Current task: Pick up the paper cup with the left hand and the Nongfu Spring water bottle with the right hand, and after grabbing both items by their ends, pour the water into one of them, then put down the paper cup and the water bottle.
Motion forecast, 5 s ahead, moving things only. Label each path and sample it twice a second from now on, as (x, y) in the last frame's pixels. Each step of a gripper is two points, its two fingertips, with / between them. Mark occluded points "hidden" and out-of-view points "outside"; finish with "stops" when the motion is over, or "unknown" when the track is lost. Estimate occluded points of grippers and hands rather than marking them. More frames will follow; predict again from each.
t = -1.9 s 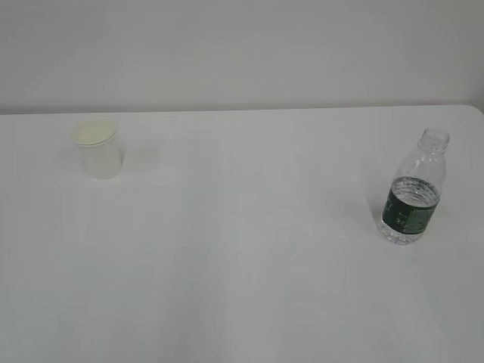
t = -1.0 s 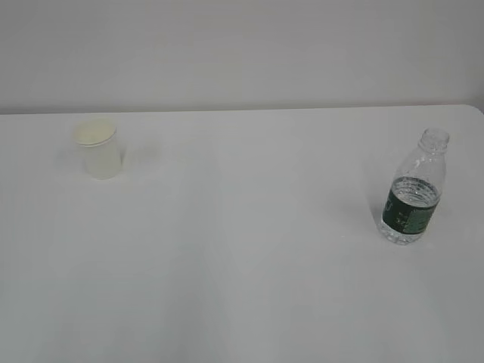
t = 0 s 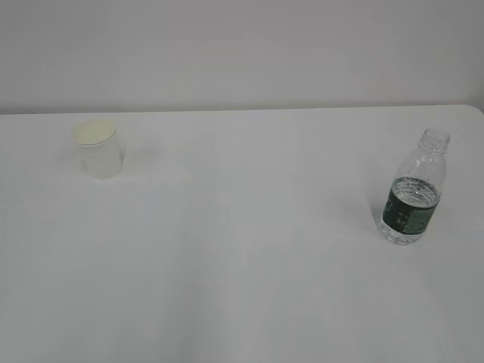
robot's left gripper: outside outside outside outside outside outside outside/(16, 155) outside/(4, 190) outside/(7, 233) outside/(9, 236) outside/(34, 250)
robot's right gripper: outside outside outside outside outside (452, 105)/outside (439, 141)/outside (443, 174)/outside (455, 217)/outside (451, 222)/outside (420, 252)/(465, 246)

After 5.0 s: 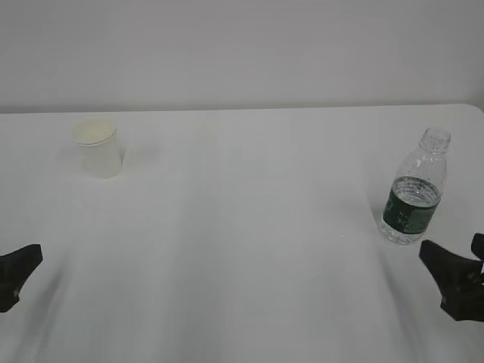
robot's left gripper: outside/(34, 250) (5, 232)/(46, 236) (21, 217)/(60, 221) (26, 226)/(65, 231) (25, 224)/(64, 230) (27, 214)/(66, 220) (26, 214)/(65, 219) stops
robot's right gripper: (420, 252)/(465, 246) (411, 254)/(454, 248) (408, 253)/(451, 246) (401, 258)/(445, 251) (392, 240)/(435, 232) (388, 233)/(430, 226) (389, 222)/(431, 216) (383, 209)/(424, 203) (376, 209)/(415, 203) (378, 205)/(416, 200) (381, 205)/(414, 200)

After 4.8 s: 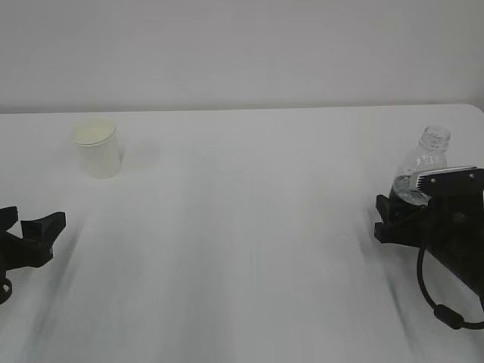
clear water bottle with green label: (415, 188) (413, 189) (414, 168) (415, 163) (414, 163) (413, 163) (413, 163) (412, 164) (410, 165) stops
robot's left gripper: (22, 214)/(61, 218) (22, 214)/(61, 218) (23, 215)/(61, 219) (38, 209)/(74, 213) (63, 196)/(96, 202) (75, 185)/(106, 190) (82, 177)/(112, 182) (86, 161)/(116, 166) (90, 155)/(123, 161) (96, 149)/(128, 155) (99, 139)/(129, 145)
robot's right gripper: (380, 205)/(414, 200) (378, 205)/(410, 200) (378, 185)/(411, 179) (378, 181)/(411, 175) (377, 182)/(409, 175) (377, 181)/(410, 175) (376, 181)/(409, 175) (376, 182)/(409, 175) (373, 182)/(406, 175) stops

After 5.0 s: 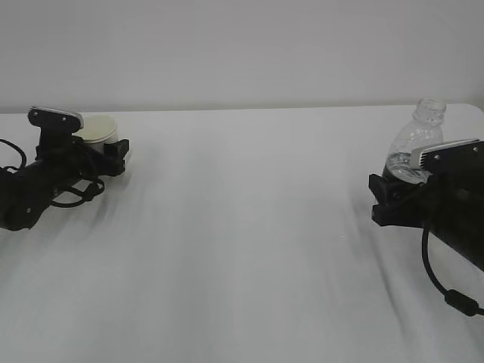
white paper cup: (100, 145) (104, 146) (108, 136) (112, 140) (130, 150) (151, 171) (195, 190) (206, 197) (206, 197) (214, 202) (214, 203)
clear water bottle with green label: (408, 165) (408, 165) (408, 165) (405, 168) (399, 171) (387, 178) (372, 182) (362, 165) (338, 155) (321, 144) (304, 133)
robot's left gripper: (99, 139)/(129, 145) (107, 141)/(135, 147) (114, 131)/(140, 139) (120, 134)/(146, 145) (147, 141)/(166, 156) (171, 162)/(184, 182) (222, 184)/(232, 210) (228, 188)/(238, 216) (229, 189)/(239, 217) (236, 193)/(246, 221) (236, 194)/(246, 223)
robot's right gripper: (372, 183)/(404, 175) (372, 183)/(404, 175) (372, 183)/(404, 175) (370, 187)/(402, 179) (365, 191)/(396, 182) (350, 201)/(379, 189) (335, 207)/(362, 194) (328, 188)/(354, 174) (307, 185)/(330, 167) (294, 176)/(316, 155) (280, 164)/(300, 140)

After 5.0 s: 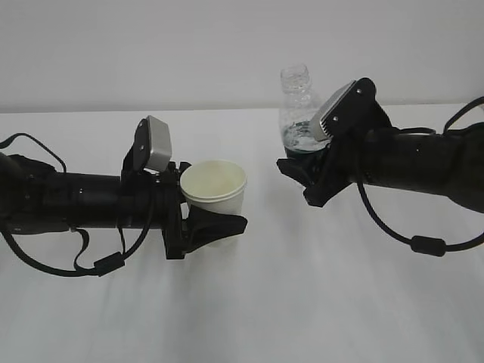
white paper cup: (214, 203) (219, 205) (223, 206) (227, 208) (231, 208) (234, 209) (239, 208) (244, 208) stops
clear water bottle with green label: (304, 133) (301, 132) (298, 131) (296, 130) (296, 130) (296, 129) (296, 130) (297, 131) (297, 126) stops
robot's left gripper: (236, 194)/(246, 223) (241, 197)/(250, 226) (242, 195)/(251, 225) (259, 206)/(268, 238) (258, 205)/(268, 236) (259, 202)/(269, 232) (269, 205)/(279, 237) (268, 200)/(279, 231) (266, 202)/(277, 235) (268, 204)/(279, 235) (267, 201)/(278, 231)
robot's right gripper: (280, 164)/(300, 140) (276, 165)/(293, 138) (280, 160)/(295, 131) (282, 162)/(295, 131) (281, 153)/(293, 121) (283, 153)/(291, 119) (284, 153)/(290, 119) (285, 151)/(291, 116) (287, 146)/(291, 111) (286, 143)/(290, 107) (288, 141)/(291, 105)

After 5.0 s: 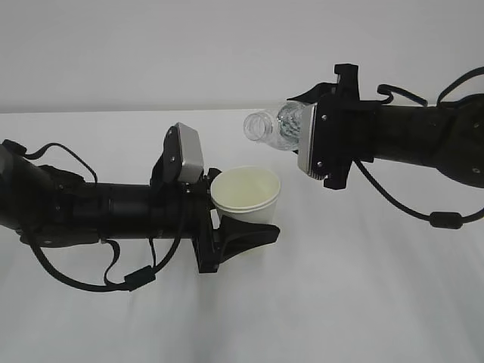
white paper cup: (246, 210) (244, 204) (244, 202) stops
clear water bottle with green label: (297, 123) (297, 120) (297, 120) (297, 117) (296, 114) stops
robot's left gripper: (267, 201)/(278, 231) (263, 195)/(276, 224) (263, 193)/(276, 221) stops
robot's right gripper: (288, 141)/(291, 105) (288, 135)/(291, 99) (291, 132)/(292, 96) (292, 126)/(293, 90) (292, 122)/(292, 86) (291, 119)/(290, 83) stops

